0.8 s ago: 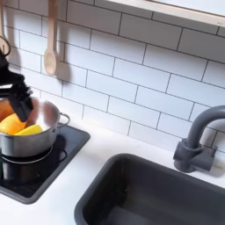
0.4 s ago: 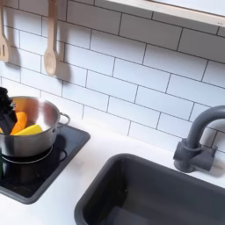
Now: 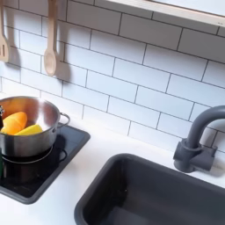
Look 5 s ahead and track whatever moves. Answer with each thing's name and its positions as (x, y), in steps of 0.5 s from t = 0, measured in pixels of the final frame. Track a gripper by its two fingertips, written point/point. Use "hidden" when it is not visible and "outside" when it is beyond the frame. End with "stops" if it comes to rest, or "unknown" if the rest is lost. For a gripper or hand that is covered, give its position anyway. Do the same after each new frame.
gripper: outside outside/(10, 145) outside/(5, 156) outside outside outside outside/(4, 159) outside/(4, 161) outside/(3, 163) outside outside

